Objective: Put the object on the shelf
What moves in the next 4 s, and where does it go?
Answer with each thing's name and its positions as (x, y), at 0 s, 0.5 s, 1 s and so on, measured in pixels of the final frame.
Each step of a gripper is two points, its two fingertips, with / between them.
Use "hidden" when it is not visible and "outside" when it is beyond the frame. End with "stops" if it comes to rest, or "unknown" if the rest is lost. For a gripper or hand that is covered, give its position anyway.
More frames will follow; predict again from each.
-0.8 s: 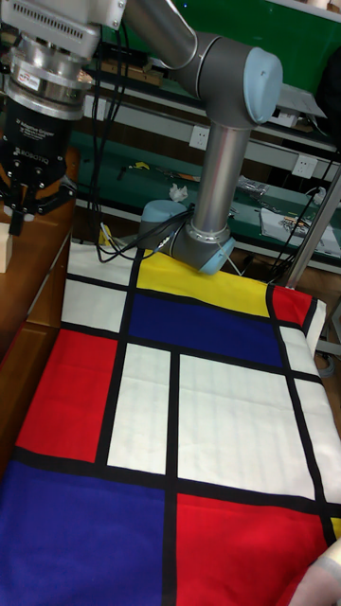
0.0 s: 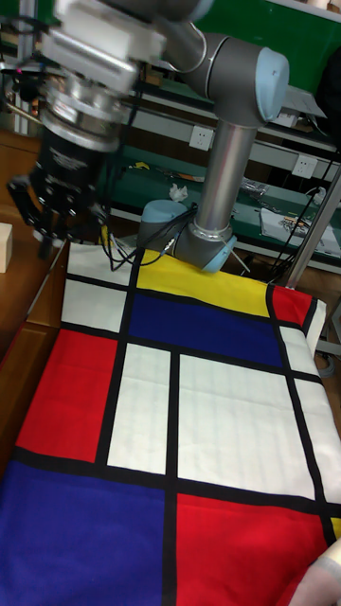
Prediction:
black two-finger gripper: (40, 257)/(46, 259) (55, 274)/(61, 275) (70, 290)/(75, 292) (83, 302)/(88, 303) (101, 312)/(105, 314) (106, 340)/(110, 341) (107, 371)/(111, 373) (112, 391)/(116, 393) (132, 396)/(137, 398)

